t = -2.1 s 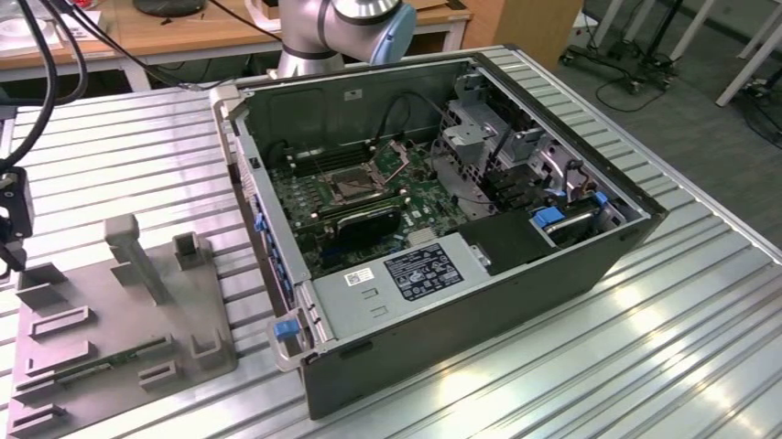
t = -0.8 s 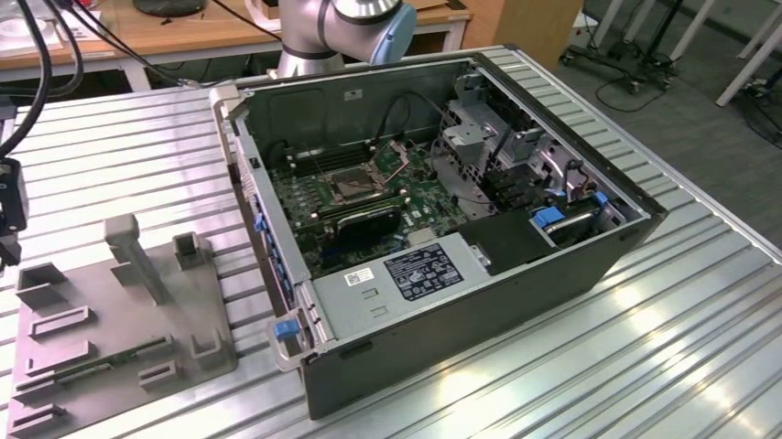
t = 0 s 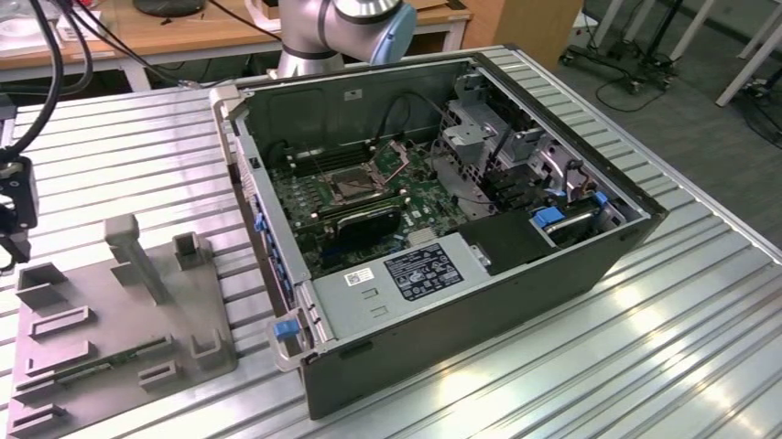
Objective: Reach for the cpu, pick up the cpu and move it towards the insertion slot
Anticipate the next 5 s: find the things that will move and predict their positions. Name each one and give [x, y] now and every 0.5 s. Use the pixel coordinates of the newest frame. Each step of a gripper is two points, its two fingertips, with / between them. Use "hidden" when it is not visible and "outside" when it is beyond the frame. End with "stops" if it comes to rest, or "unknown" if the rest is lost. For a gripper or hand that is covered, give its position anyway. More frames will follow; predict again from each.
square silver CPU: [0, 260] [1, 257] [1, 255] [0, 253] [0, 250] [0, 248] [0, 248] [0, 246] stops
gripper: [26, 255]/outside [31, 253]/outside [33, 253]/outside [30, 250]/outside [26, 245]/outside [24, 243]/outside [24, 243]/outside [29, 242]/outside [30, 240]/outside [27, 237]/outside [26, 235]/outside

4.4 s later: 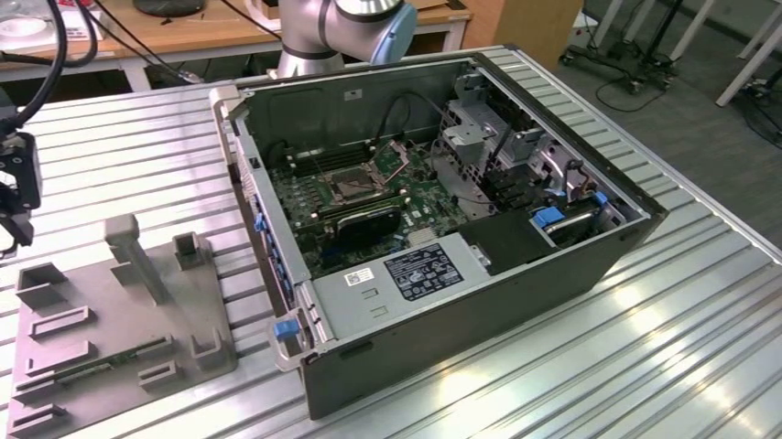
gripper: [28, 238]/outside [26, 235]/outside [26, 235]/outside [27, 235]/outside [26, 234]/outside [25, 232]/outside [22, 229]/outside [18, 225]/outside stops

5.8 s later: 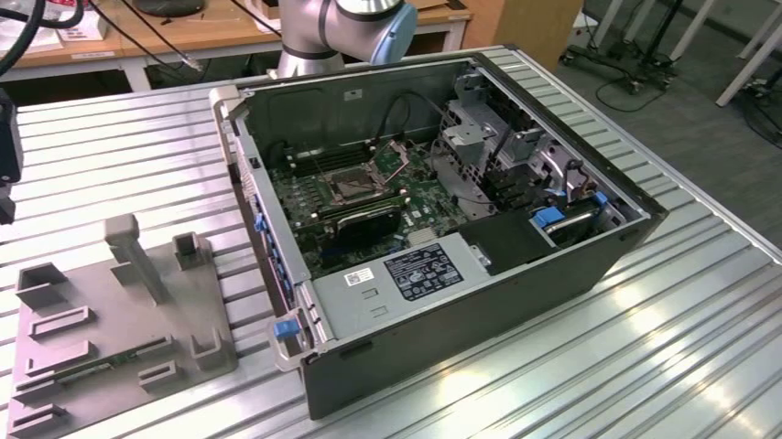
gripper: [10, 217]/outside [7, 213]/outside [6, 213]/outside [9, 212]/outside [13, 211]/outside [18, 210]/outside [22, 209]/outside [26, 208]/outside [30, 207]/outside [33, 207]/outside [36, 206]/outside

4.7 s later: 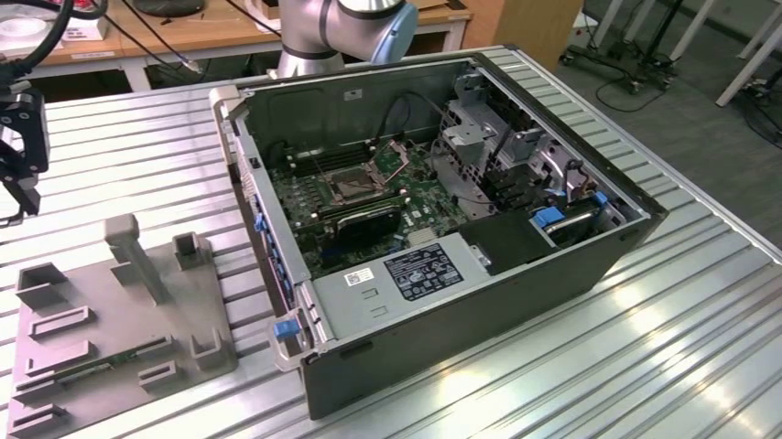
square silver CPU: [1, 207] [2, 206] [2, 205] [5, 204] [7, 203] [10, 202] [13, 202] [16, 202] [20, 201] [23, 200] [26, 200]
gripper: [35, 207]/outside [37, 206]/outside [40, 205]/outside [42, 205]/outside [44, 204]/outside [47, 204]/outside [50, 203]/outside [53, 203]/outside [57, 202]/outside [61, 201]/outside [64, 200]/outside

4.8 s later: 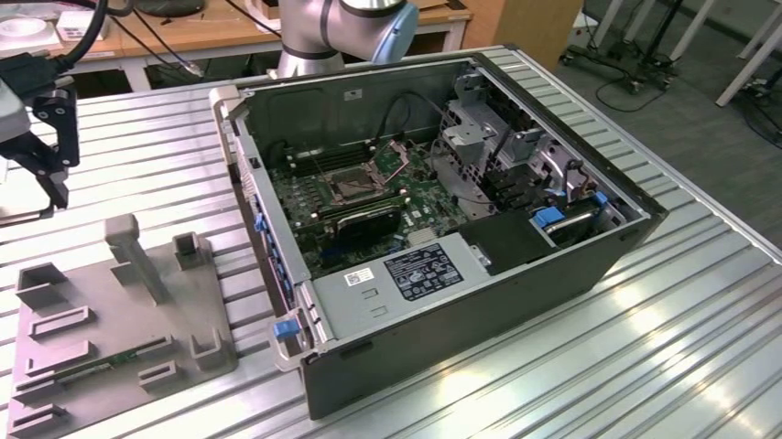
square silver CPU: [24, 200] [28, 199] [32, 198] [34, 198] [36, 197] [38, 196] [41, 196] [44, 196] [47, 195] [51, 194] [54, 193]
gripper: [63, 201]/outside [66, 200]/[1, 211] [69, 199]/[4, 211] [72, 199]/[7, 210] [74, 198]/[9, 210] [76, 198]/[12, 209] [79, 197]/[15, 208] [82, 196]/[19, 208] [87, 195]/[23, 207] [90, 195]/[28, 206] [94, 194]/[31, 205]

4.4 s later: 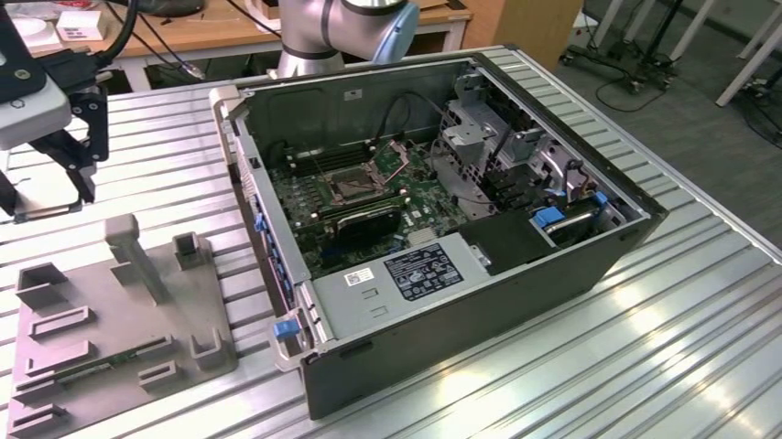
square silver CPU: [50, 194] [53, 193] [57, 193] [60, 192] [63, 192] [66, 191] [69, 190] [72, 189] [75, 189] stops
gripper: [90, 195]/[27, 206] [93, 194]/[31, 205] [96, 193]/[34, 204] [100, 193]/[38, 204] [103, 192]/[41, 203] [106, 191]/[44, 202] [108, 191]/[47, 202] [111, 190]/[51, 201] [113, 190]/[53, 200] stops

